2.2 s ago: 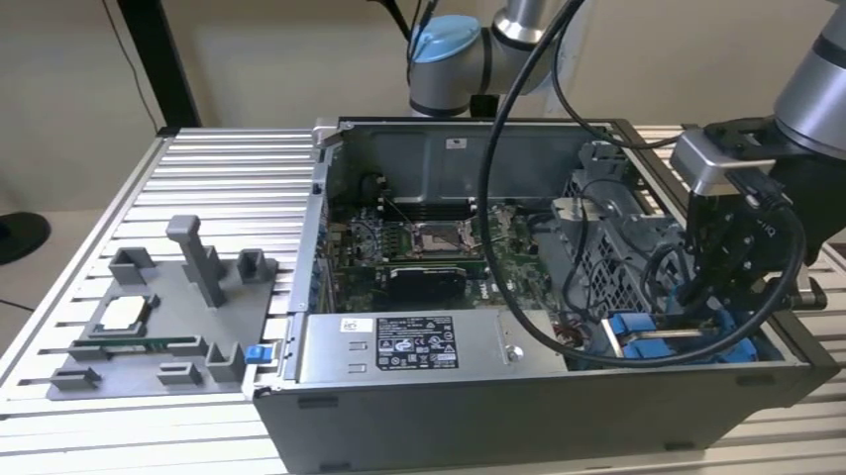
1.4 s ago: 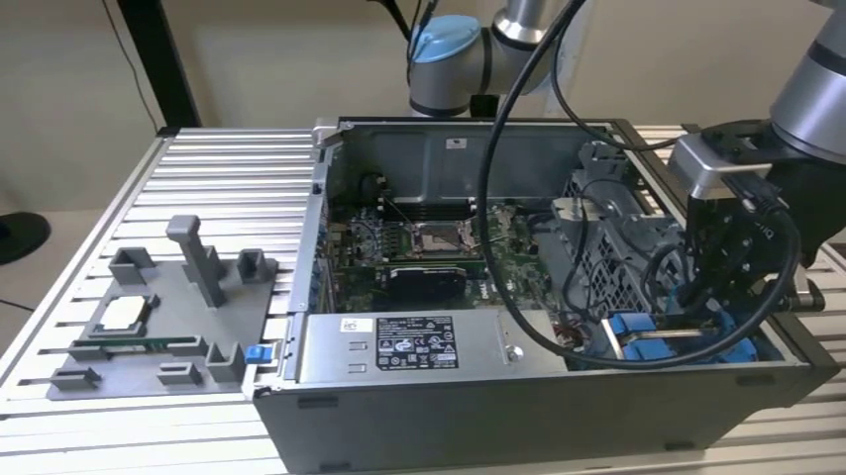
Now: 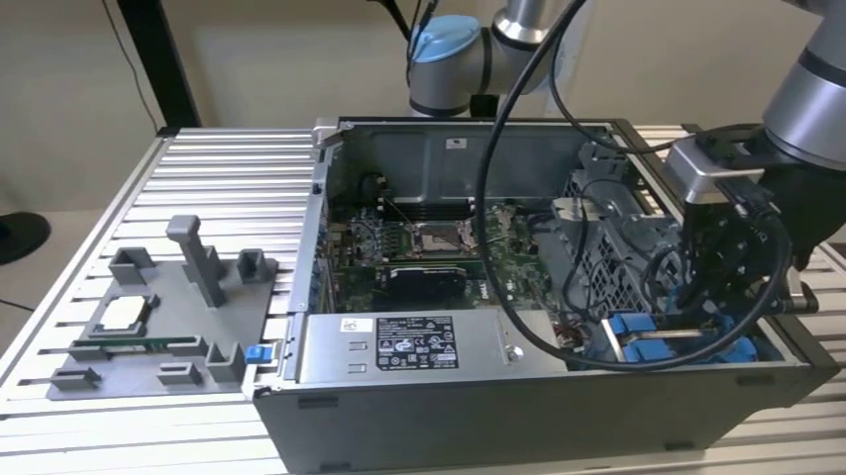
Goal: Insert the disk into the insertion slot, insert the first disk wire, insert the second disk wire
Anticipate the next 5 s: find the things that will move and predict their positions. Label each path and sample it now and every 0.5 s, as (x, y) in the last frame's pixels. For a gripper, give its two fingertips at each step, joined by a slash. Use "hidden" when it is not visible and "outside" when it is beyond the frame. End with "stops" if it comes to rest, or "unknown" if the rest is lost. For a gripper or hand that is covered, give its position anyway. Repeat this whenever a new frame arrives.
gripper: (691, 311)/(691, 311) (689, 314)/(689, 314) (682, 258)/(734, 333) (690, 246)/(745, 322) (704, 245)/(762, 320) (713, 244)/(772, 319) (715, 244)/(775, 319) (715, 243)/(774, 318) (712, 240)/(767, 315) (711, 240)/(761, 315) (712, 241)/(757, 316)

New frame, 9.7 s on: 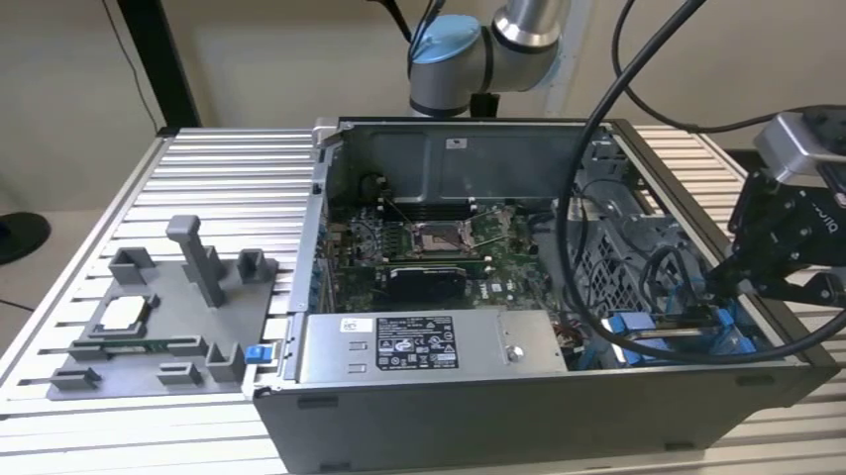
gripper: (713, 238)/(750, 319) (712, 239)/(748, 319) (710, 238)/(745, 319) (710, 238)/(744, 319) (709, 238)/(744, 319) (716, 283)/(716, 283) (716, 283)/(716, 283) (716, 283)/(716, 283) (716, 283)/(716, 283) (719, 278)/(719, 278) (723, 267)/(723, 267)

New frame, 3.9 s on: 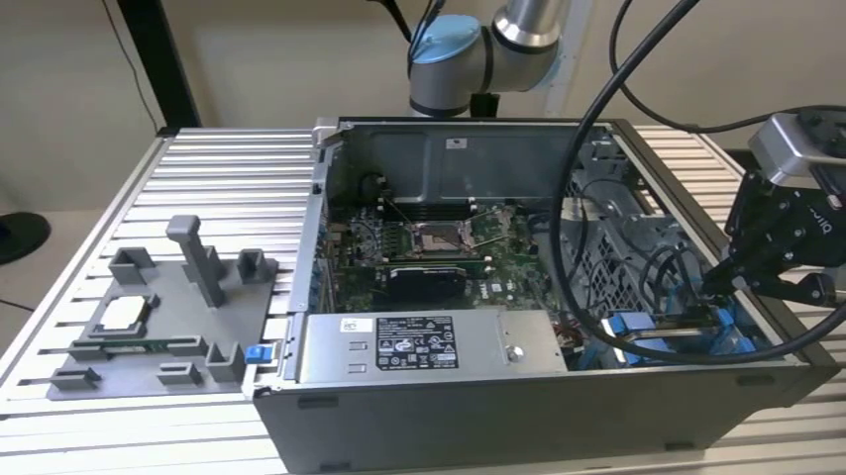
black disk cable: (674, 269) (674, 265) (673, 260) (672, 255) (671, 251) (667, 250) (662, 250) (660, 252) (658, 256) (657, 260) (656, 263)
gripper: (716, 283)/(716, 283) (718, 280)/(718, 280) (722, 270)/(722, 270) (726, 258)/(726, 258) (727, 249)/(727, 249) (719, 246)/(719, 246) (705, 249)/(705, 249) (697, 253)/(697, 253) (691, 260)/(691, 260) (691, 268)/(691, 268) (685, 272)/(685, 272)

